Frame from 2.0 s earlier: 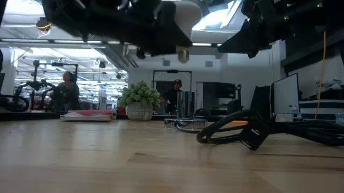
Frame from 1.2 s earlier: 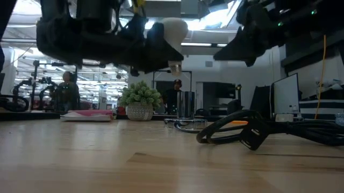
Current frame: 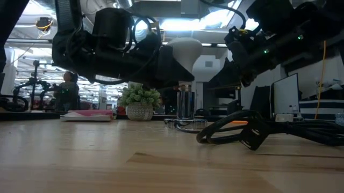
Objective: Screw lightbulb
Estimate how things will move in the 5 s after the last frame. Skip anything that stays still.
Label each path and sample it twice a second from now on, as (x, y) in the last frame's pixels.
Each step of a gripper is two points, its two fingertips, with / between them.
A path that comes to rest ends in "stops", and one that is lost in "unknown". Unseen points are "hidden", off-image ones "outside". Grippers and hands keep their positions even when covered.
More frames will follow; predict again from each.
robot's left gripper: (189, 82)/(194, 79) (188, 88)/(193, 86) (188, 89)/(193, 87) (187, 89)/(193, 88) (187, 90)/(192, 89) (187, 91)/(192, 90) (187, 92)/(192, 90) (189, 94)/(195, 93) stops
robot's right gripper: (208, 79)/(208, 80) (207, 78)/(207, 79) (204, 58)/(204, 59) (204, 19)/(204, 20) (184, 35)/(184, 36) (185, 40)/(186, 41) stops

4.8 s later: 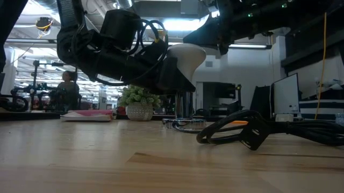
robot's left gripper: (190, 93)/(195, 92) (190, 93)/(195, 91) (189, 95)/(195, 92) (188, 94)/(198, 90) (188, 84)/(197, 82) (185, 86)/(194, 83) (163, 78)/(170, 73) (172, 81)/(177, 72) (178, 87)/(182, 81) (184, 86)/(190, 78) (188, 88)/(195, 80)

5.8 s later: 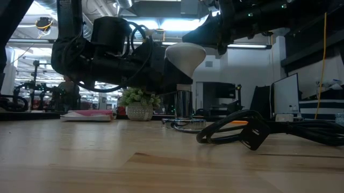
black power cord with switch: (271, 130) (271, 130) (270, 130) (270, 130) (270, 130) (270, 130) (270, 130) (270, 130) (270, 130) (268, 130) (262, 130)
robot's left gripper: (189, 87)/(193, 82) (189, 89)/(193, 85) (188, 91)/(193, 87) stops
robot's right gripper: (184, 38)/(184, 39) (183, 32)/(183, 33) (183, 32)/(183, 33) (182, 28)/(182, 29) (181, 24)/(181, 24) (188, 12)/(188, 13) (217, 57)/(217, 58) (216, 103)/(216, 103) (212, 116)/(212, 116) (208, 117)/(208, 117) (198, 102)/(199, 102)

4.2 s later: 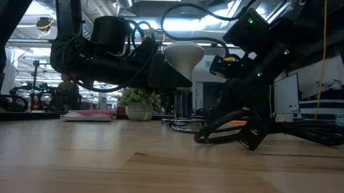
white light bulb: (184, 66) (184, 66) (187, 66) (187, 66) (182, 66) (180, 65) (179, 65) (178, 63) (178, 63) (179, 62) (179, 40)
chrome lamp socket base: (184, 112) (183, 112) (182, 112) (182, 112) (181, 112) (181, 112) (178, 112) (172, 111) stops
black power cord with switch: (270, 130) (267, 130) (259, 130) (259, 130) (255, 131) (252, 131) (250, 131) (213, 137) (166, 142) (125, 143) (119, 144)
robot's left gripper: (188, 91)/(192, 89) (188, 91)/(192, 89) (188, 91)/(192, 89) (188, 91)/(192, 90) (187, 91)/(192, 90) (188, 91)/(192, 89) (188, 87)/(193, 84) (179, 87)/(182, 84) (189, 82)/(194, 79) (193, 78)/(198, 75) (194, 56)/(199, 52)
robot's right gripper: (208, 117)/(208, 117) (206, 115)/(206, 115) (198, 100)/(198, 101) (209, 65)/(209, 65) (199, 37)/(199, 37) (192, 37)/(192, 38) (192, 39)/(193, 39) (193, 41)/(193, 41) (193, 40)/(193, 41) (191, 36)/(192, 37) (201, 15)/(201, 16)

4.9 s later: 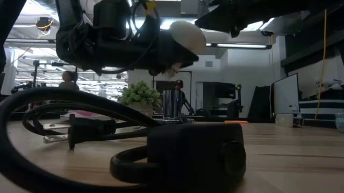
white light bulb: (183, 45) (165, 20) (151, 3) (149, 4) (150, 7) (149, 8) (149, 10) (149, 10) (160, 12) (178, 28) (184, 38)
chrome lamp socket base: (172, 112) (172, 112) (172, 112) (172, 111) (181, 111) (196, 112) stops
black power cord with switch: (119, 144) (119, 144) (119, 144) (119, 144) (130, 138) (136, 131) stops
robot's left gripper: (195, 60)/(200, 56) (179, 31)/(183, 25) (165, 6)/(167, 0) (165, 16)/(167, 11) (165, 17)/(167, 12) (165, 17)/(167, 13) (165, 20)/(167, 15) (165, 20)/(167, 15) (170, 25)/(172, 20) (193, 41)/(197, 38) (196, 56)/(200, 53)
robot's right gripper: (197, 18)/(197, 18) (217, 13)/(217, 14) (196, 46)/(197, 48) (169, 69)/(176, 76) (178, 87)/(185, 89) (196, 96)/(202, 95) (209, 62)/(214, 63) (237, 55)/(238, 58) (227, 30)/(229, 36) (214, 7)/(216, 15) (210, 11)/(213, 17)

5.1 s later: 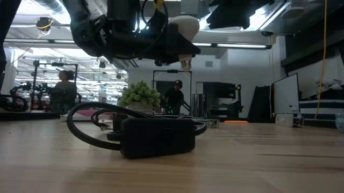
white light bulb: (184, 40) (186, 40) (195, 51) (208, 65) (247, 95) (283, 109) (305, 111) (314, 110) (318, 109) stops
chrome lamp socket base: (199, 112) (199, 112) (199, 112) (198, 112) (198, 112) (198, 112) (198, 112) (196, 112) (190, 112) (185, 112) (185, 112)
black power cord with switch: (136, 130) (136, 130) (136, 130) (136, 130) (136, 130) (136, 130) (136, 130) (144, 129) (160, 125) (166, 123) (166, 123)
robot's left gripper: (197, 54)/(201, 51) (198, 55)/(203, 51) (208, 65)/(213, 62) (207, 83)/(212, 81) (209, 74)/(214, 71) (209, 74)/(214, 71) (208, 81)/(213, 79) (203, 98)/(208, 97) (191, 98)/(196, 97) stops
robot's right gripper: (209, 14)/(212, 20) (207, 28)/(211, 31) (208, 30)/(212, 33) (209, 31)/(213, 34) (208, 30)/(212, 33) (209, 31)/(213, 34) (211, 33)/(214, 36) (231, 23)/(226, 33) (240, 13)/(233, 24) (240, 13)/(234, 25) (244, 19)/(239, 31)

